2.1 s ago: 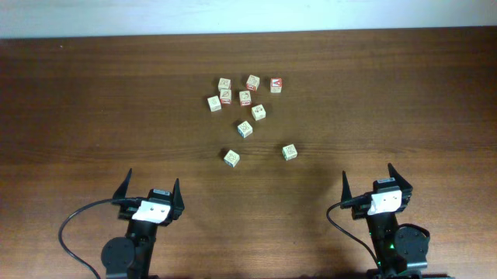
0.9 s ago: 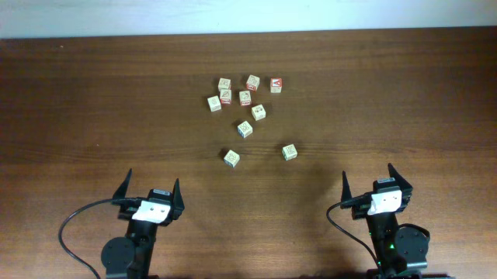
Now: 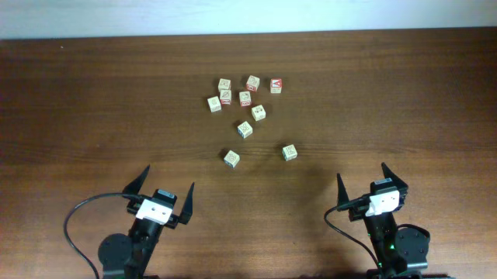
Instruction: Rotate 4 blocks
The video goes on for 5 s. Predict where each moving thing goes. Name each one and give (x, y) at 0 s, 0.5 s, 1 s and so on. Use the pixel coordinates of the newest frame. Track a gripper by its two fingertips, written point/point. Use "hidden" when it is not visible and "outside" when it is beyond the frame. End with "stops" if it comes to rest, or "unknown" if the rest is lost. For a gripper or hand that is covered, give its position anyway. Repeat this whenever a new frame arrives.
wooden block with dark picture: (259, 112) (259, 112) (259, 112) hidden (273, 143) (273, 143) (272, 142) (272, 142) (272, 142) (272, 142) hidden
pale wooden picture block: (231, 159) (231, 159) (231, 159) (231, 159) (231, 159) (231, 159) (231, 159) (231, 159) hidden hidden (244, 133)
wooden block with yellow face: (290, 152) (290, 152) (290, 152) (290, 152) (290, 152) hidden hidden hidden (286, 139) (286, 139) hidden
robot's left gripper: (150, 167)/(191, 183) (159, 120)/(195, 136) (128, 104)/(168, 96) (130, 115)/(167, 105) stops
robot's right gripper: (339, 173)/(380, 163) (318, 137)/(352, 124) (254, 99)/(281, 93) (254, 109)/(261, 107) (268, 138)/(279, 139) (281, 149)/(298, 148) (281, 135)/(290, 135) (280, 139)/(294, 138) (220, 157)/(236, 158) (236, 148)/(245, 147) (249, 129)/(264, 128)

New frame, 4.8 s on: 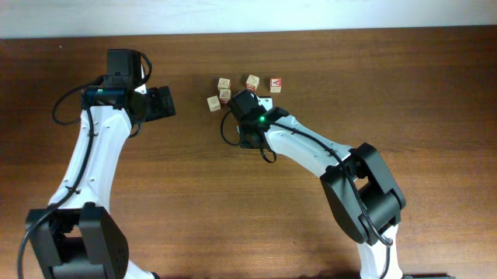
wooden block with dark picture: hidden hidden (276, 143) (276, 143) (270, 143) hidden hidden hidden hidden (266, 139) (266, 139)
wooden block with yellow face: hidden hidden hidden (290, 139) (282, 140) hidden hidden hidden hidden (277, 139) (277, 140)
robot's right gripper: (255, 136)/(265, 136) (233, 113)/(243, 111) (245, 109)/(251, 108) (262, 120)/(262, 120) (287, 144)/(287, 144) (255, 156)/(255, 156) (265, 143)/(265, 143) (243, 136)/(243, 136) (241, 145)/(241, 145) (277, 117)/(277, 117) (279, 126)/(279, 126)

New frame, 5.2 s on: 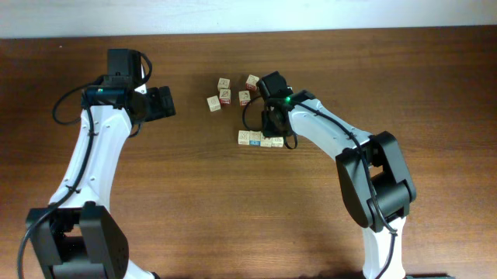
wooden block with dark picture: (266, 139) (266, 139) (266, 139) (267, 140) (270, 140) (269, 139) (261, 136) (253, 128) (250, 127) (248, 127) (246, 127)
wooden block with blue side: (256, 138) (256, 138) (256, 138) (257, 138) (259, 138) (259, 136) (251, 134) (245, 130) stops
wooden block with yellow face: (277, 140) (277, 140) (277, 140) (278, 140) (281, 140) (280, 139) (272, 137) (261, 126) (255, 123) (248, 121) (246, 121)
robot's left gripper: (130, 115)/(167, 105) (130, 115)/(167, 104) (229, 132)/(229, 132) (238, 135)/(238, 135) (242, 137)/(242, 137) (243, 134)/(243, 134) (237, 133)/(237, 133) (235, 135)/(235, 135) (241, 139)/(241, 139) (226, 133)/(226, 133) (219, 129)/(219, 129)
robot's right gripper: (278, 127)/(279, 127) (331, 99)/(335, 100) (292, 141)/(292, 141) (293, 141)/(293, 141) (287, 142)/(287, 142) (287, 141)/(287, 141) (279, 138)/(279, 138) (266, 125)/(266, 125) (251, 121)/(251, 121) (249, 120)/(249, 120) (246, 119)/(246, 119)

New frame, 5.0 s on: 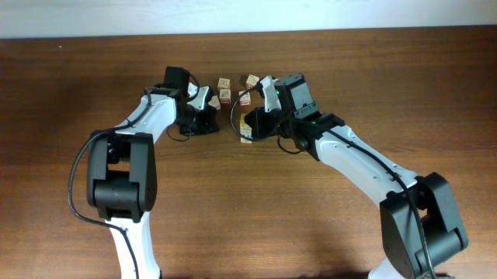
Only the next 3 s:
robot's left gripper: (219, 129)/(219, 129) (110, 70)/(152, 66) (107, 80)/(153, 74) (107, 80)/(153, 74) (109, 78)/(155, 74) (130, 165)/(174, 171) (133, 173)/(177, 178)
robot's right gripper: (246, 119)/(246, 119) (362, 137)/(389, 133) (385, 169)/(435, 170) (356, 167)/(396, 167) stops

